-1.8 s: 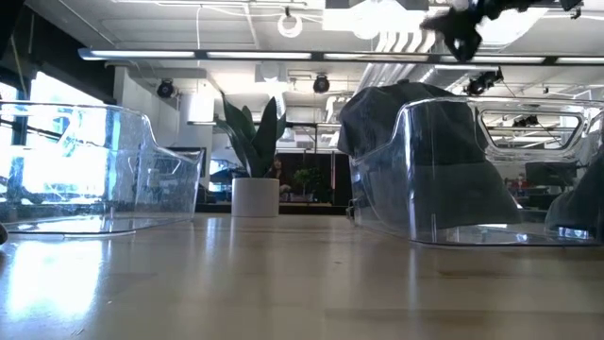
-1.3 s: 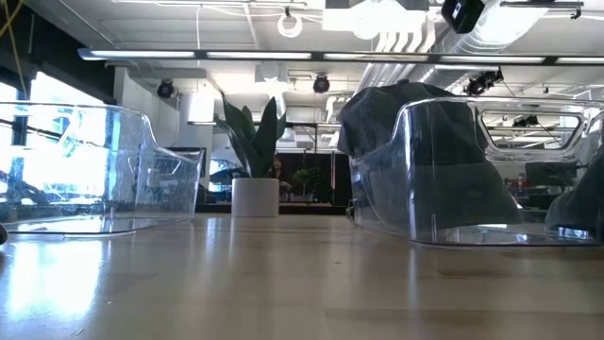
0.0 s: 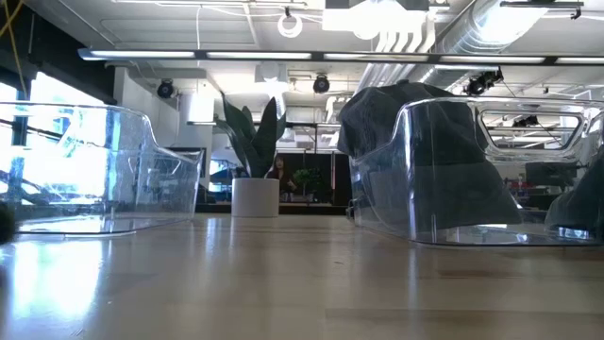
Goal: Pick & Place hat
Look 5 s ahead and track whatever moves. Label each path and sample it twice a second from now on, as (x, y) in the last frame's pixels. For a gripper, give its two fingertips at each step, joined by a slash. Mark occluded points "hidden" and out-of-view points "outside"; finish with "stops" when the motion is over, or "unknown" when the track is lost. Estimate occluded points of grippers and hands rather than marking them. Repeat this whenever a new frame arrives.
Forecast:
dark green baseball cap: (5, 224) hidden (34, 180) (87, 18) hidden hidden hidden hidden hidden (358, 4) (370, 3)

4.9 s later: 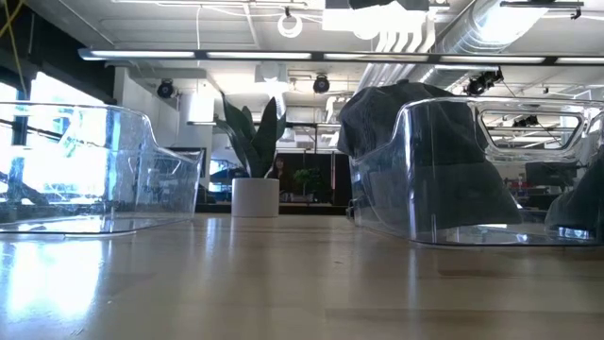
dark green baseball cap: (369, 3) (374, 2) (394, 3) (417, 4) (441, 5) (471, 7) (491, 8) hidden hidden hidden hidden

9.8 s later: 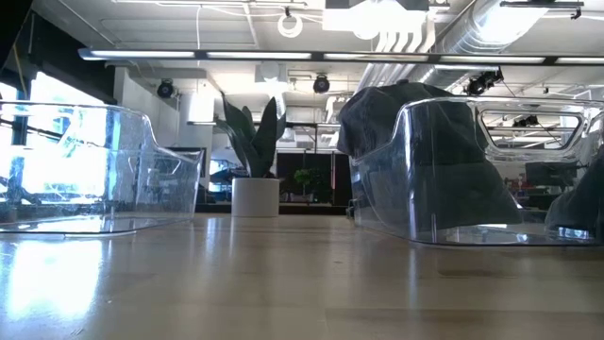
dark green baseball cap: hidden hidden hidden hidden (277, 28) (198, 59) (153, 62) (137, 88) (131, 119) (130, 133) (130, 139)
robot's left gripper: outside outside outside outside outside outside outside (155, 34)/(155, 34) (159, 60)/(159, 60) (154, 73)/(154, 73) (161, 94)/(158, 92)

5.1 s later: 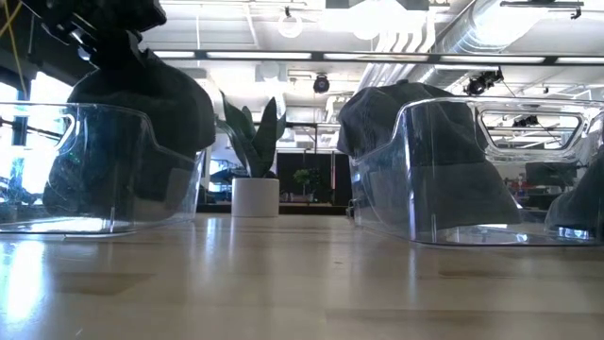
dark green baseball cap: (130, 139) (128, 138) (128, 138) (129, 141) (129, 144) (129, 144) (150, 145) (171, 147) (183, 149) stops
clear plastic bin: (96, 170) (96, 170) (96, 170) (96, 170) (96, 170) (96, 170) (103, 171) (113, 171) (123, 172) stops
robot's left gripper: (164, 95)/(159, 92) (171, 78)/(162, 64) (157, 48)/(154, 42) (169, 40)/(163, 25) (83, 21)/outside (27, 101)/(27, 100) (102, 135)/(102, 135) (118, 130)/(118, 130) (143, 120)/(143, 119) (75, 96)/(80, 91) (50, 119)/(75, 102)

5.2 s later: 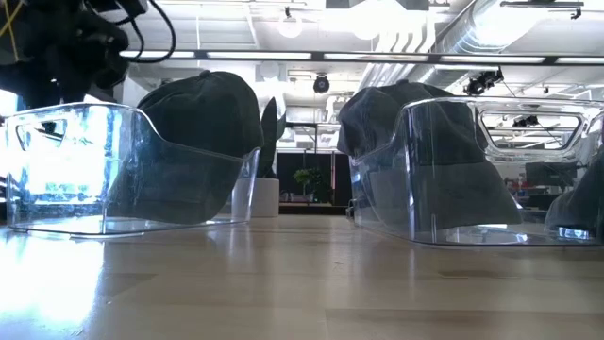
dark green baseball cap: (187, 149) (187, 149) (176, 153) (133, 150) (125, 151) stops
clear plastic bin: (126, 172) (126, 172) (121, 172) (98, 168) (93, 171) stops
dark navy baseball cap: (581, 202) (581, 202) (581, 202) (581, 202) (581, 202) (581, 202) (581, 202) (582, 202) (583, 202) (585, 144) (587, 60)
robot's left gripper: (52, 128)/(74, 117) (53, 163)/(65, 163) (48, 159)/(49, 159) outside outside outside/(26, 67) outside outside outside outside outside

